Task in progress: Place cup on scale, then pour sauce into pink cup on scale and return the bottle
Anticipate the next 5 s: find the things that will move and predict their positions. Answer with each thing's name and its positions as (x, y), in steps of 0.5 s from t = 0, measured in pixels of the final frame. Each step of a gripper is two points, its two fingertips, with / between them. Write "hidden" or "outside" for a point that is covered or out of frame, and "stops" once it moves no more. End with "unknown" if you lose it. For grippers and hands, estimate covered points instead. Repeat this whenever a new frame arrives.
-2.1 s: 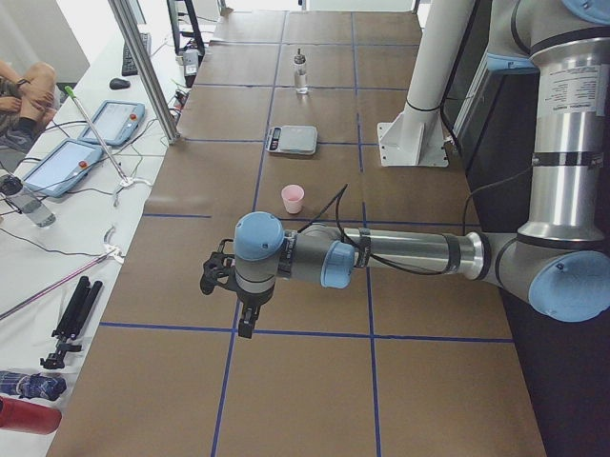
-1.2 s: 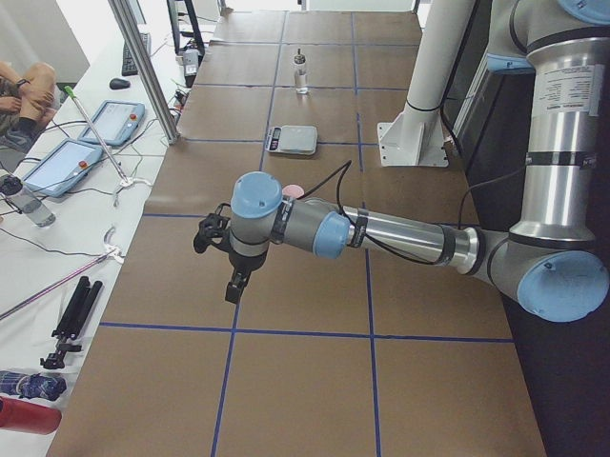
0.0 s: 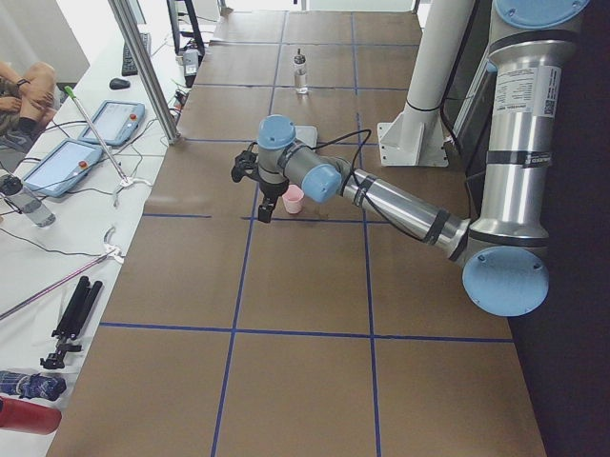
pink cup: (293, 198) (293, 198) (293, 198) (293, 198) (293, 198) (293, 197) (293, 180) (293, 162) (293, 145) (292, 127) (293, 121)
robot's left gripper: (267, 220)/(279, 196) (287, 208)/(289, 185) (294, 207)/(293, 186) (293, 212)/(292, 192) (297, 214)/(297, 196) (297, 211)/(297, 204) (296, 204)/(296, 204) (295, 181)/(295, 180) (293, 151)/(293, 150) (292, 131)/(291, 130) (300, 128)/(299, 127)

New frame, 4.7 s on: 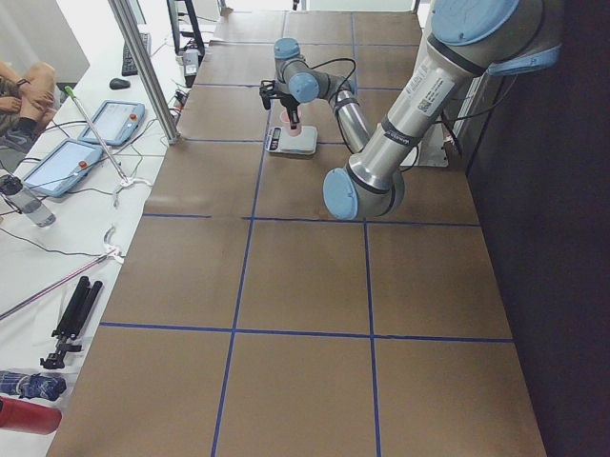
robot's left gripper: (295, 129)/(295, 128) (300, 127)/(300, 126) (296, 129)/(296, 129) (297, 131)/(296, 129) (298, 133)/(294, 120) (295, 121)/(290, 103) (291, 112)/(286, 91) (287, 121)/(282, 100) (284, 127)/(280, 106) (282, 131)/(279, 110) (278, 142)/(278, 121)
robot's right gripper: (297, 12)/(299, 5) (298, 12)/(300, 5) (298, 12)/(300, 5) (300, 12)/(303, 6) (305, 17)/(308, 11) (310, 25)/(313, 18) (318, 39)/(321, 30) (323, 51)/(324, 42) (322, 69)/(322, 60) stops

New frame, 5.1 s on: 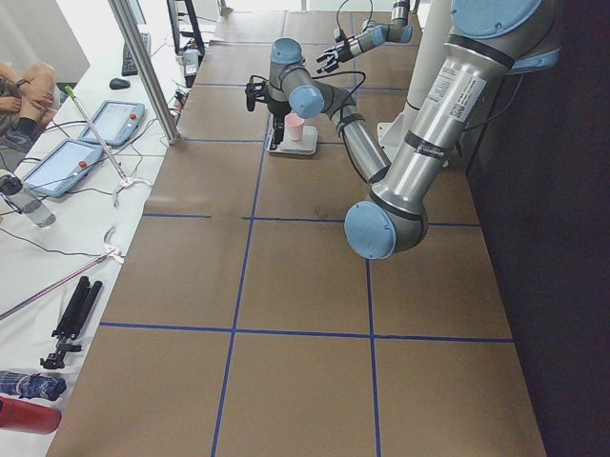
clear glass sauce bottle: hidden hidden (300, 73) (300, 73) (300, 73) (300, 73) (300, 73) (296, 67) (292, 60) (288, 54) (286, 51)
robot's left gripper: (277, 144)/(277, 124) (264, 172)/(268, 152) (251, 192)/(260, 172) (249, 196)/(258, 176) (247, 197)/(256, 177) (246, 198)/(255, 179) (245, 199)/(254, 180) (244, 199)/(253, 179) (244, 198)/(253, 178) (243, 204)/(254, 185) (244, 210)/(256, 191)
robot's right gripper: (318, 72)/(318, 62) (318, 75)/(318, 64) (316, 79)/(316, 68) (310, 81)/(310, 69) (305, 82)/(306, 70) (301, 82)/(302, 70) (296, 82)/(297, 70) (293, 82)/(294, 72) (286, 70)/(285, 62) (285, 63)/(283, 54) (283, 62)/(281, 51)

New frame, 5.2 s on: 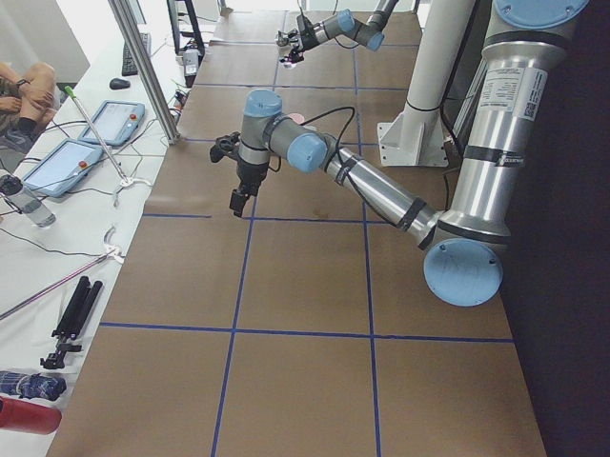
clear glass sauce bottle: (285, 50) (283, 53) (282, 56) (283, 63) (285, 70) (286, 74) (287, 78) (288, 81) (290, 84) stops
robot's left gripper: (239, 215)/(253, 196) (229, 248)/(248, 228) (215, 292)/(238, 269) (217, 310)/(241, 286) (221, 321)/(244, 296) (223, 327)/(245, 301) stops
robot's right gripper: (281, 62)/(279, 50) (277, 62)/(274, 48) (279, 69)/(276, 55) (283, 77)/(281, 62) (282, 79)/(280, 64) (279, 86)/(276, 71) (279, 84)/(275, 70) (282, 86)/(280, 71) stops

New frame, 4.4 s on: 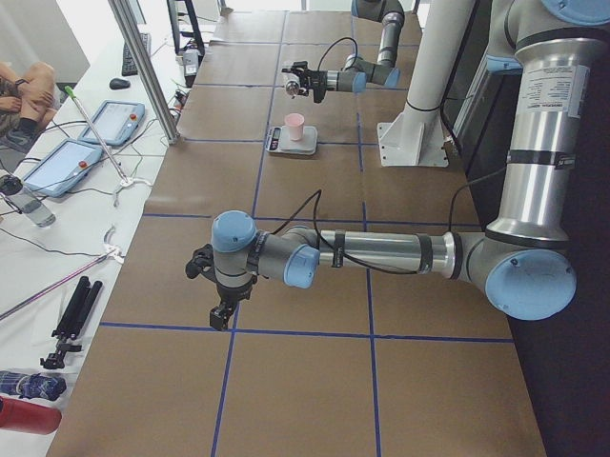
clear glass sauce bottle: (292, 86) (292, 86) (292, 86) (292, 86) (292, 86) (292, 86) (293, 86) (294, 84) (294, 81) (294, 74) (294, 67)
robot's left gripper: (225, 325)/(246, 299) (225, 325)/(246, 299) (225, 325)/(246, 298) (225, 325)/(246, 298) (226, 322)/(246, 295) (225, 321)/(246, 294) (224, 320)/(245, 293) (224, 320)/(245, 293) (223, 317)/(244, 291) (221, 310)/(243, 284) (220, 307)/(242, 281)

